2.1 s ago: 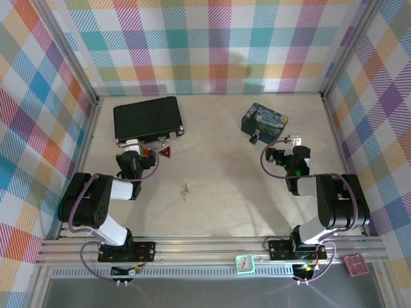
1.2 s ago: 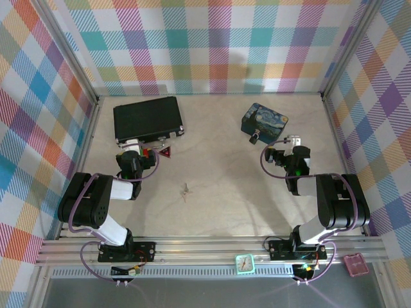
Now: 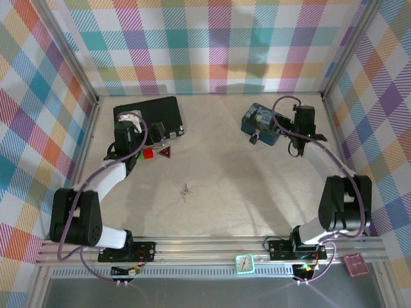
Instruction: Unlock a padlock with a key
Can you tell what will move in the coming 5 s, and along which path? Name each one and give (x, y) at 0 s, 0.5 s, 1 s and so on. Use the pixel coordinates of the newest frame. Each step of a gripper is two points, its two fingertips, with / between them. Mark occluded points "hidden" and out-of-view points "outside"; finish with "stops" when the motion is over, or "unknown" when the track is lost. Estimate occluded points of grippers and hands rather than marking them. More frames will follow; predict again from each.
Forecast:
blue Starry Night tin box: (265, 124) (265, 124) (258, 126) (232, 135) (206, 143) stops
small dark padlock: (254, 137) (254, 137) (250, 140) (231, 152) (211, 160) stops
left gripper: (164, 137)/(161, 130) (168, 141)/(166, 133) (169, 141)/(167, 134) (168, 137)/(166, 131) (166, 138)/(163, 133) (162, 144)/(159, 138) (158, 149)/(156, 143) (159, 151)/(157, 145) (164, 151)/(161, 145) (169, 150)/(166, 144) (195, 154)/(191, 147)
right gripper: (270, 131)/(273, 118) (267, 123)/(271, 111) (262, 128)/(266, 117) (241, 136)/(242, 126) (213, 145)/(212, 135) (201, 165)/(201, 158) (189, 185)/(189, 180) (193, 190)/(193, 187) (207, 186)/(207, 182) (222, 181)/(221, 178) (233, 176)/(232, 173)

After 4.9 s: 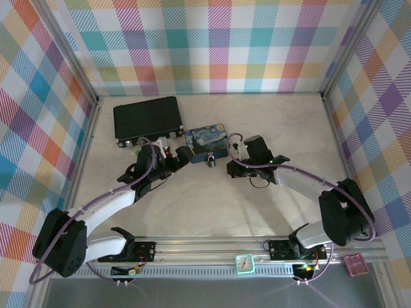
small keys on a ring: hidden (241, 192) (240, 193) (241, 189) (243, 185) (244, 181) (244, 163) (243, 160) (243, 158) (237, 158) (238, 157)
left gripper: (193, 155)/(189, 148) (202, 147)/(198, 140) (207, 143)/(204, 136) (208, 144)/(205, 137) (209, 145)/(206, 138) (211, 146)/(207, 139) (233, 164)/(231, 159) (242, 169)/(241, 163) (242, 164)/(242, 161) (235, 160)/(235, 158) (236, 158)/(236, 156)
right gripper: (231, 173)/(230, 170) (241, 188)/(241, 185) (240, 189)/(240, 185) (242, 187)/(241, 184) (243, 185)/(243, 182) (245, 184)/(245, 180) (245, 167)/(245, 164) (244, 162)/(244, 160) (243, 161)/(243, 158) (246, 150)/(246, 144) (241, 146)/(241, 142)

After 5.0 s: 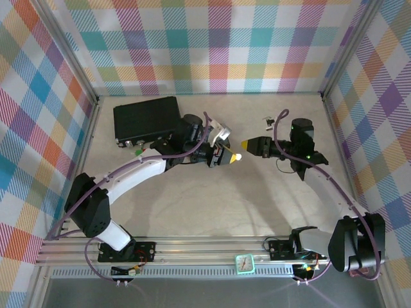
small dark padlock: (211, 161) hidden hidden hidden (211, 161) (211, 161) hidden hidden hidden hidden (221, 155)
small keys on a ring: (238, 157) (230, 161) (229, 162) (227, 162) (228, 159) (238, 163) (242, 163) (241, 164) (242, 167) (242, 171) (239, 172)
left gripper: (236, 158)/(236, 156) (229, 162)/(229, 160) (229, 161)/(229, 159) (227, 160)/(227, 158) (215, 150)/(214, 143) (213, 163)/(211, 152) (216, 166)/(213, 157) (215, 164)/(212, 158) (215, 163)/(213, 158) (216, 162)/(216, 156) (220, 160)/(224, 155)
right gripper: (241, 146)/(241, 142) (239, 157)/(239, 154) (231, 161)/(231, 158) (227, 162)/(227, 160) (228, 162)/(228, 160) (236, 165)/(236, 163) (242, 167)/(242, 165) (241, 167)/(241, 166) (241, 171)/(241, 169) (241, 174)/(241, 172) (238, 175)/(238, 173)

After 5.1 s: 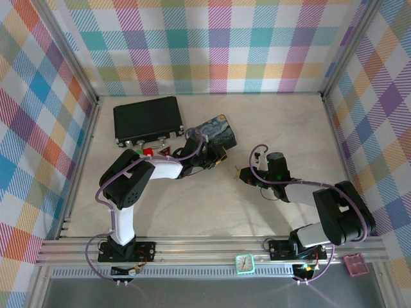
small keys on a ring: (238, 173) (231, 173) (230, 171) (229, 169) (228, 168) (232, 167) (239, 174) stops
left gripper: (221, 160)/(225, 155) (221, 160)/(225, 155) (222, 161)/(227, 156) (223, 162)/(228, 158) (225, 164)/(231, 160) (225, 164)/(231, 159) (221, 167)/(223, 160) (222, 168)/(223, 160) (217, 167)/(218, 160) (216, 164)/(217, 159) (219, 163)/(222, 159)
right gripper: (237, 175)/(237, 173) (231, 175)/(231, 173) (229, 172)/(230, 170) (228, 169)/(229, 167) (227, 169)/(228, 167) (231, 168)/(232, 166) (238, 176)/(238, 174) stops

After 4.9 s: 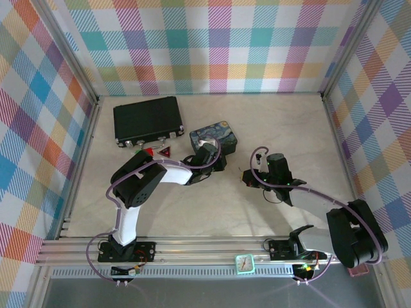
blue Starry Night tin box: (213, 141) (211, 141) (217, 137) (217, 137) (217, 138) (217, 138) (217, 139) (218, 138) stops
small keys on a ring: (241, 174) (238, 177) (232, 178) (232, 173) (232, 171) (231, 170) (231, 169) (231, 167) (232, 165) (232, 164) (234, 163)
left gripper: (218, 163)/(221, 158) (220, 164)/(224, 160) (225, 160)/(230, 155) (226, 161)/(230, 156) (226, 161)/(230, 156) (225, 162)/(230, 157) (225, 163)/(229, 158) (226, 162)/(230, 157) (226, 161)/(231, 156) stops
right gripper: (241, 176)/(241, 175) (237, 179)/(237, 177) (232, 178)/(232, 176) (232, 174)/(232, 172) (231, 171)/(232, 169) (231, 170)/(231, 169) (230, 170)/(231, 168) (231, 168)/(231, 166) (232, 166)/(232, 164) (232, 164)/(233, 162) (234, 163)/(234, 161)

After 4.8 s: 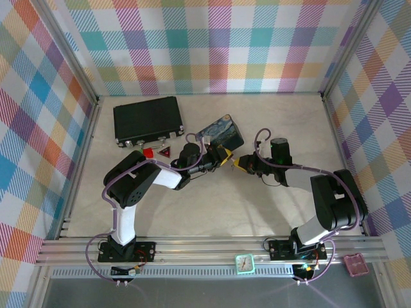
blue Starry Night tin box: (220, 137) (222, 137) (222, 136) (220, 135) (219, 134) (217, 133) (214, 130) (217, 136) (222, 143) (227, 149) (227, 149)
small dark padlock: (227, 154) (229, 154) (229, 153) (227, 152) (226, 150) (225, 148) (222, 139) (226, 150) (229, 164) (227, 169) (226, 169)
small keys on a ring: (233, 163) (234, 162) (234, 161) (233, 158) (231, 156) (229, 153) (228, 145) (231, 158) (234, 173) (233, 180) (232, 179)
left gripper: (227, 158)/(232, 154) (229, 158)/(234, 154) (229, 158)/(234, 153) (228, 156)/(233, 152) (227, 154)/(231, 150) (226, 152)/(230, 148) (224, 144)/(227, 139) (228, 155)/(230, 151) (231, 168)/(233, 165) (229, 173)/(231, 170) (224, 172)/(226, 166)
right gripper: (233, 163)/(234, 161) (234, 162)/(235, 160) (234, 162)/(235, 160) (233, 160)/(234, 157) (231, 157)/(232, 155) (230, 155)/(231, 153) (229, 147)/(231, 145) (233, 146)/(235, 142) (240, 149)/(242, 143) (249, 159)/(250, 152) (247, 164)/(248, 157)

